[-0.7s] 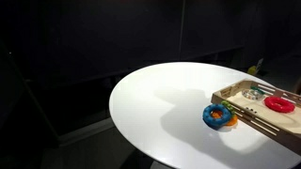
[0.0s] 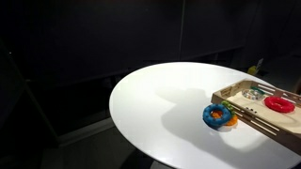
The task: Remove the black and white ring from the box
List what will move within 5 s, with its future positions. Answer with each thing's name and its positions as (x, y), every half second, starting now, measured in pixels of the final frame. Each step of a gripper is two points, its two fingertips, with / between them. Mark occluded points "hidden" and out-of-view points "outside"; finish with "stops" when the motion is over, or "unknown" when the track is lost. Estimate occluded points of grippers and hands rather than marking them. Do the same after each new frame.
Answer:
gripper: outside outside/(299, 46) outside/(289, 45) outside/(288, 68) outside/(288, 75) outside/(285, 79) (291, 91)/(269, 92) (280, 100)/(260, 102) (273, 105)/(254, 108) (270, 108)/(251, 111) (265, 109)/(248, 111)

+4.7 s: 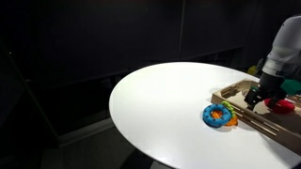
black and white ring: (250, 113) (251, 110) (251, 108) (251, 105) (248, 94) (245, 88) hidden hidden hidden hidden hidden
gripper: (269, 108)/(250, 111) (262, 109)/(249, 111) (254, 109)/(251, 109) (258, 106)/(255, 106) (259, 93)/(256, 93) (249, 87)/(246, 88) (248, 89)/(235, 91) (262, 84)/(240, 88) (278, 70)/(258, 75) (289, 55)/(278, 59) outside/(296, 53)

